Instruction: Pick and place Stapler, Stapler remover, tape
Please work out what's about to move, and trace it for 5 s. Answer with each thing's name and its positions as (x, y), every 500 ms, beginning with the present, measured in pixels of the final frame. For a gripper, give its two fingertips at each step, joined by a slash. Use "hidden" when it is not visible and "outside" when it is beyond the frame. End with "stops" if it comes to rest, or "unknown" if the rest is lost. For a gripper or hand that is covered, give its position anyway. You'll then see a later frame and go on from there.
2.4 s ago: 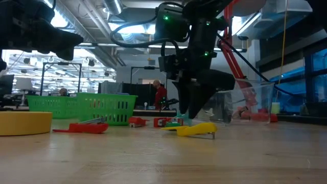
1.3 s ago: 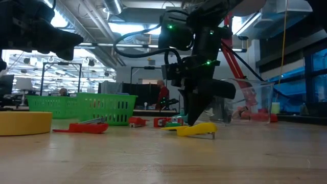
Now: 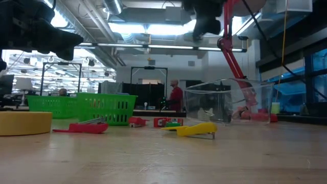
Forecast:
teal staple remover: (197, 38) (216, 68) (226, 98) (229, 112) (228, 116) stops
robot's right gripper: (194, 38)/(195, 39) (216, 64)/(217, 65) (228, 103)/(229, 103) (224, 97)/(224, 97) (210, 60)/(210, 62) (212, 24)/(210, 37) (194, 11)/(187, 33) (136, 31)/(126, 40) (233, 49)/(210, 53) (263, 22)/(245, 30) (260, 17)/(249, 25)

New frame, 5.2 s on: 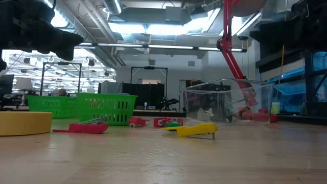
robot's left gripper: (82, 40)/(80, 38) (82, 40)/(80, 38) (82, 40)/(80, 38) (82, 40)/(80, 38) (81, 36)/(79, 34) (77, 38)/(75, 35) (76, 23)/(62, 16) (0, 52)/outside (14, 113)/outside (12, 124)/outside (11, 120)/outside
robot's right gripper: (259, 27)/(250, 33) (263, 36)/(254, 42) (268, 38)/(256, 46) stops

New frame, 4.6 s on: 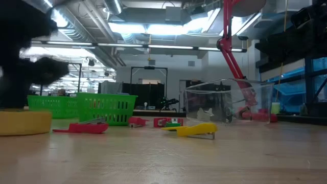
yellow tape roll: (19, 123) (14, 121) (5, 120) (57, 42) (106, 29) (105, 67) (105, 83) (107, 74) (100, 80) (104, 102) (106, 106)
robot's left gripper: (12, 124)/outside (5, 125)/outside outside outside (111, 21)/(110, 18) (110, 61)/(109, 58) (112, 79)/(111, 74) (113, 68)/(108, 52) (105, 75)/(95, 63) (108, 83)/(97, 82) (104, 55)/(91, 52)

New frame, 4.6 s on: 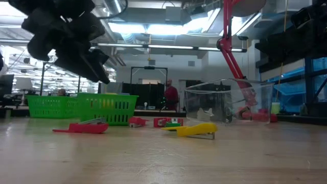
robot's left gripper: (109, 81)/(99, 80) (98, 47)/(81, 42) outside outside outside outside outside outside outside outside (74, 33)/(71, 30)

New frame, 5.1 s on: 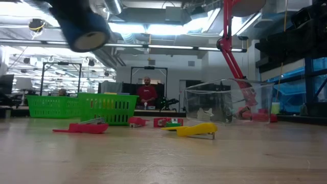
blue tape roll: (85, 32) (96, 51) (106, 70) (116, 88) (114, 97) (112, 106) stops
robot's left gripper: (92, 32)/(90, 29) (130, 56)/(131, 55) (122, 73)/(122, 71) (119, 88)/(119, 84) (109, 91)/(108, 83) (120, 78)/(118, 77) (159, 49)/(159, 47) (169, 34)/(167, 32) (161, 13)/(151, 8) (91, 37)/(62, 33) (97, 95)/(75, 94)

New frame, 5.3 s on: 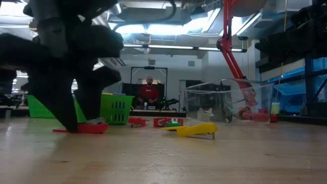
red stapler with pointed tail: (84, 127) (84, 127) (82, 73) (84, 45) (73, 59) (59, 79) (58, 88) (58, 111) stops
robot's left gripper: (96, 127)/(77, 131) (92, 136)/(83, 138) (79, 88)/(72, 86) (101, 38)/(100, 36) (83, 58)/(84, 57) (61, 84)/(63, 84) (62, 89)/(64, 89) (68, 90)/(73, 92) (104, 72)/(108, 70) (151, 39)/(152, 36) (189, 36)/(188, 33)

